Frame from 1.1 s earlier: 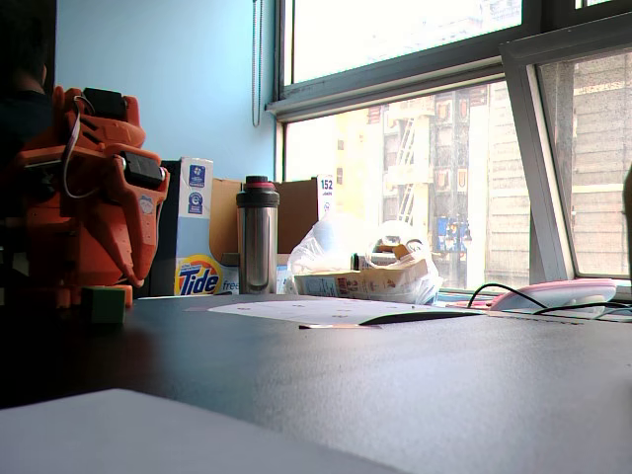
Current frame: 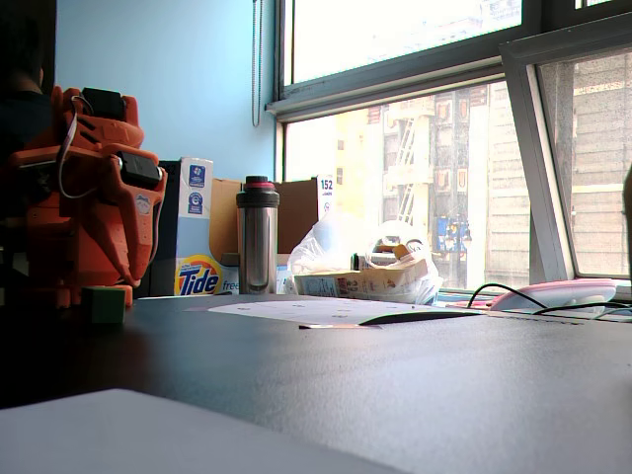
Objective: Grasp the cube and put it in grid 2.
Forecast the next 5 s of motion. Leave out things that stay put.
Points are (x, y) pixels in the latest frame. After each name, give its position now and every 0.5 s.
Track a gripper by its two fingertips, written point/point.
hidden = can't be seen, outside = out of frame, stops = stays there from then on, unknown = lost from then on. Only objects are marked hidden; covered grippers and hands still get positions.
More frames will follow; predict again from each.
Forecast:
green cube: (103, 305) (103, 305) (103, 305) (103, 305) (103, 305) (102, 305) (112, 281) (164, 227) (288, 198) (355, 227) (368, 275)
orange robot gripper: (136, 287)/(138, 280) (136, 287)/(138, 280) (133, 279)/(144, 268) (118, 274)/(141, 255) (97, 288)/(115, 273) (88, 300)/(105, 296) (103, 286)/(120, 288) (151, 233)/(175, 234) (269, 208)/(306, 201) (339, 238)/(373, 231) (353, 285)/(387, 281)

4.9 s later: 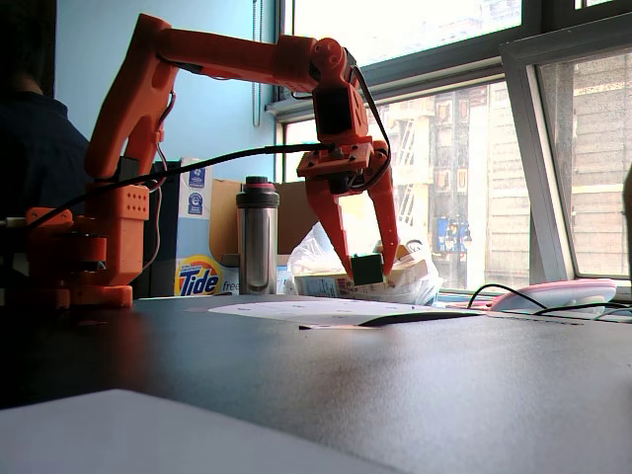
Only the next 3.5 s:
green cube: (367, 270) (373, 295) (378, 302) stops
orange robot gripper: (352, 279)/(386, 275) (356, 302)/(394, 298) (349, 270)/(402, 261) (310, 119)/(351, 100) (168, 140)/(197, 124) (125, 259)/(144, 250) (132, 270)/(141, 262) (136, 277)/(139, 270)

